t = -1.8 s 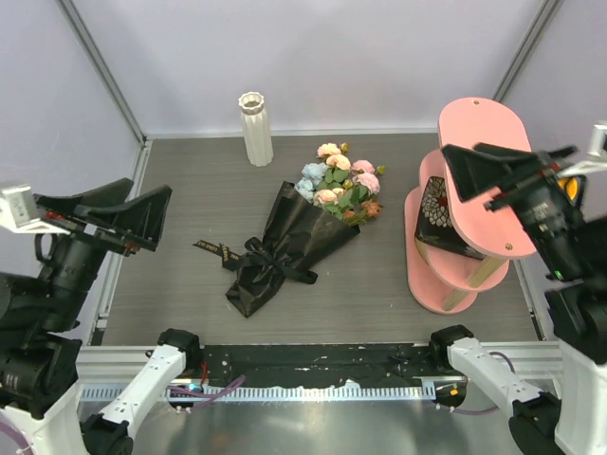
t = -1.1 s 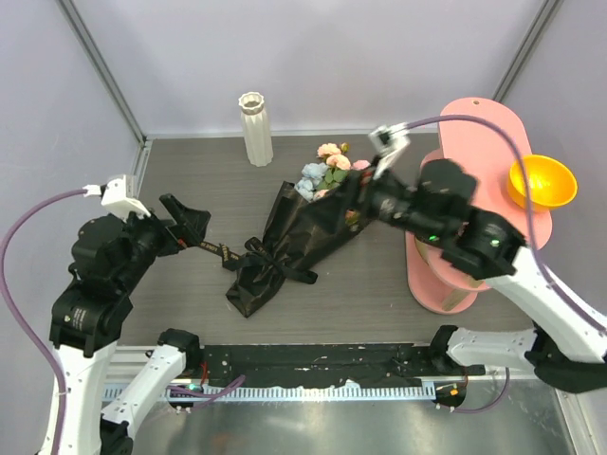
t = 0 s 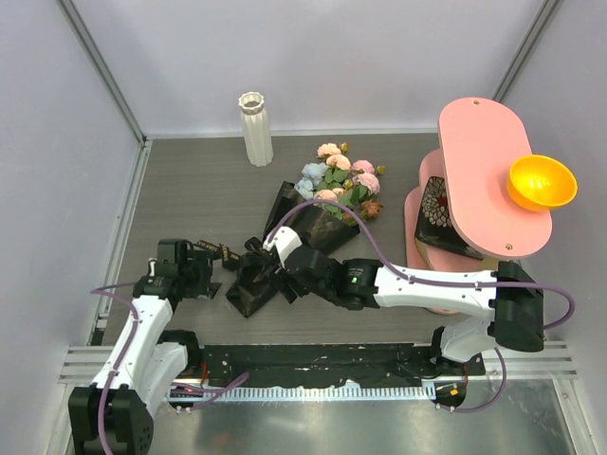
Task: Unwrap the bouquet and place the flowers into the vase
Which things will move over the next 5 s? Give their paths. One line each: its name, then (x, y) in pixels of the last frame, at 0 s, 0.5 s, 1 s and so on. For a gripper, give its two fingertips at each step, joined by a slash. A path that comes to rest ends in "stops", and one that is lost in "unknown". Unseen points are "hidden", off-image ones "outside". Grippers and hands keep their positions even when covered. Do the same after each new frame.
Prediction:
black ribbon with gold lettering: (258, 260) (258, 260) (247, 254) (243, 252) (246, 258) (243, 259) (241, 262) (242, 261) (246, 261) (264, 274) (272, 280)
black wrapping paper: (288, 246) (288, 246) (276, 240) (274, 239) (276, 247) (276, 248) (273, 252) stops
blue flower stem: (295, 211) (295, 211) (289, 209) (287, 209) (287, 213) (287, 214) (285, 216) stops
pink rose stem: (339, 207) (339, 207) (335, 208) (333, 210) (332, 212) stops
rust-orange flower stem: (331, 236) (331, 236) (323, 237) (320, 238) (321, 241) (321, 242) stops
robot's left gripper: (218, 282)/(219, 257) (231, 274)/(228, 257) (222, 242)/(222, 242) (237, 242)/(237, 241) (241, 248)/(243, 240) (237, 254)/(238, 252) (242, 274)/(242, 273) (238, 280)/(238, 280) (238, 279)/(238, 278) (237, 276)/(240, 267) (239, 268)/(241, 264)
robot's right gripper: (280, 283)/(298, 263) (277, 287)/(293, 269) (277, 286)/(294, 265) (243, 279)/(259, 253) (250, 253)/(251, 251) (255, 253)/(255, 253) (246, 260)/(246, 260) (249, 239)/(249, 239) (273, 234)/(273, 234) (348, 280)/(348, 280) (295, 295)/(313, 280)

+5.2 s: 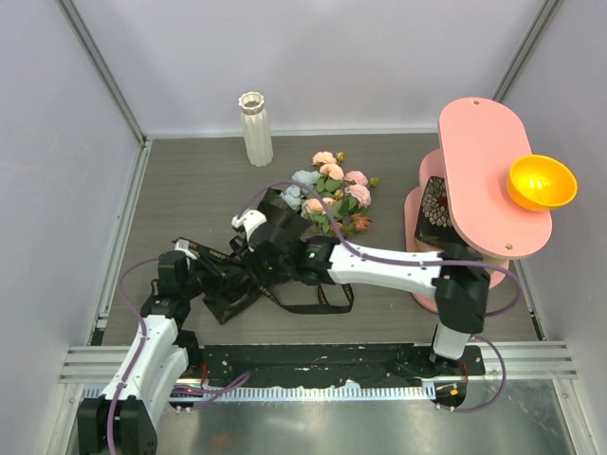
robot's left gripper: (238, 274)/(241, 269) (239, 282)/(241, 277) (239, 282)/(241, 277) (239, 283)/(241, 278) (237, 283)/(238, 282) (236, 282)/(236, 280) (236, 283)/(237, 280) (238, 283)/(239, 281) (237, 283)/(239, 280) (237, 283)/(239, 279) (235, 288)/(243, 269)
robot's right gripper: (252, 273)/(262, 264) (262, 281)/(270, 274) (262, 279)/(266, 274) (258, 281)/(260, 278) (263, 277)/(263, 276) (263, 279)/(266, 274) (260, 286)/(263, 281) (270, 272)/(270, 272) (266, 285)/(270, 280) (267, 278)/(272, 273) (269, 287)/(274, 280)

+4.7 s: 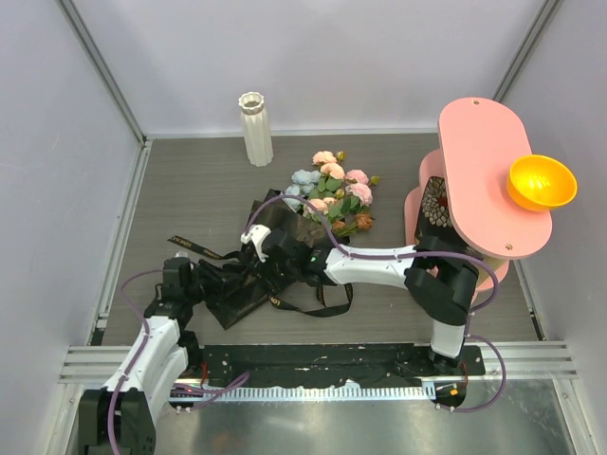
robot's right gripper: (266, 282)/(272, 274) (272, 294)/(277, 288) (269, 297)/(269, 297) (264, 299)/(264, 299) (268, 296)/(274, 289) (258, 308)/(265, 298) (261, 302)/(261, 302) (270, 291)/(270, 291) (262, 286)/(271, 274) (249, 316)/(257, 301) (257, 304)/(257, 304)

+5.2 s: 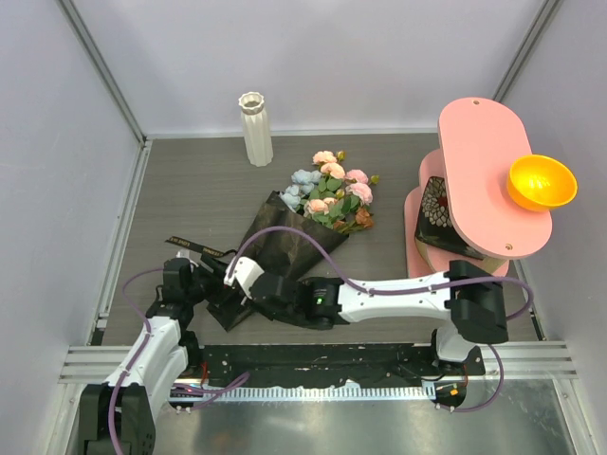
black ribbon with gold lettering: (264, 282) (264, 282) (265, 283) (266, 285) (272, 282) (305, 249) (391, 211) (435, 269) (415, 284) (391, 297) (385, 299)
robot's left gripper: (236, 288)/(244, 271) (236, 287)/(244, 270) (236, 287)/(244, 269) (236, 288)/(244, 269) (236, 287)/(244, 268) (236, 287)/(244, 268) (237, 287)/(244, 268) (237, 286)/(244, 267) (236, 286)/(244, 266) (237, 286)/(245, 266) (236, 266)/(247, 247)
robot's right gripper: (255, 296)/(255, 296) (254, 314)/(260, 300) (249, 327)/(255, 312) (246, 325)/(246, 324) (245, 293)/(245, 293) (318, 192)/(318, 192) (485, 104)/(485, 104) (439, 141)/(439, 141) (352, 263)/(352, 263) (381, 260)/(386, 259) (368, 265)/(390, 258)

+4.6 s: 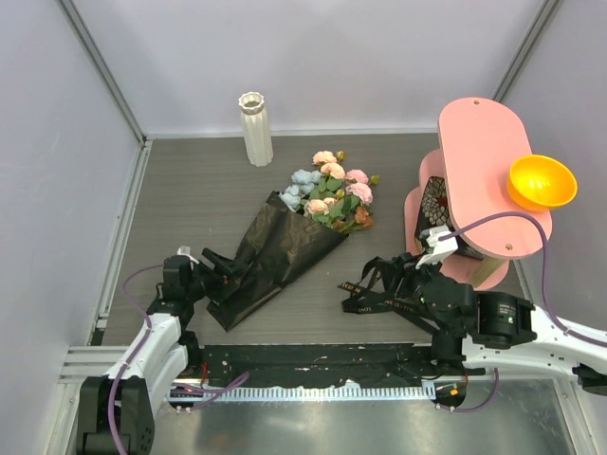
black wrapping paper: (275, 259) (272, 259) (270, 260) (277, 273) (286, 288) (294, 297) stops
robot's left gripper: (237, 285)/(245, 265) (227, 249)/(240, 234) (217, 278)/(234, 254) (276, 268)/(283, 257) (292, 254)/(311, 253) (278, 295)/(300, 290) (294, 289)/(312, 285) (286, 263)/(306, 260) (251, 261)/(273, 257) (240, 268)/(257, 263) (262, 268)/(292, 272)
robot's right gripper: (377, 262)/(392, 258) (346, 274)/(368, 265) (292, 290)/(312, 275) (319, 278)/(342, 263) (323, 285)/(343, 273) (321, 304)/(337, 296) (332, 286)/(346, 284) (320, 281)/(337, 276) (258, 260)/(275, 253) (223, 241)/(238, 234) (290, 196)/(307, 191)

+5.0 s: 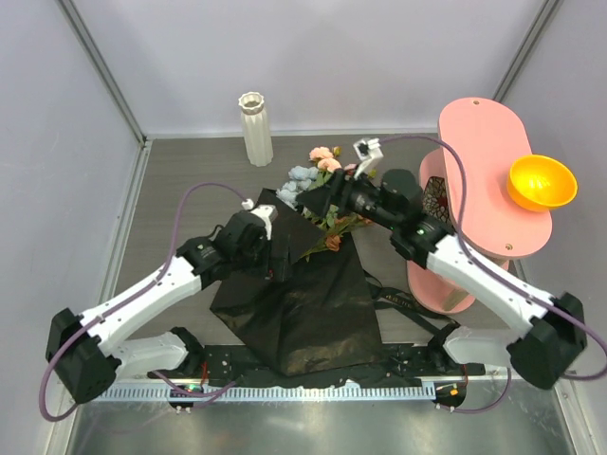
black wrapping paper: (298, 299) (298, 299) (294, 296) (289, 290) (288, 290) (289, 290) (284, 294) (281, 297) stops
robot's left gripper: (262, 267)/(292, 273) (287, 258)/(309, 278) (277, 243)/(277, 244) (202, 241)/(207, 239) (167, 248)/(196, 228) (211, 228)/(236, 215) (224, 248)/(248, 236) (218, 237)/(241, 228) (252, 261)/(272, 253) (269, 255)/(286, 256) (267, 244)/(278, 247)
robot's right gripper: (296, 198)/(314, 193) (346, 261)/(365, 256) (349, 271)/(366, 268) (294, 294)/(311, 289) (237, 303)/(245, 299) (261, 370)/(273, 343) (266, 352)/(279, 328) (258, 341)/(265, 332) (273, 332)/(285, 321) (318, 306)/(332, 301) (330, 309)/(345, 305)

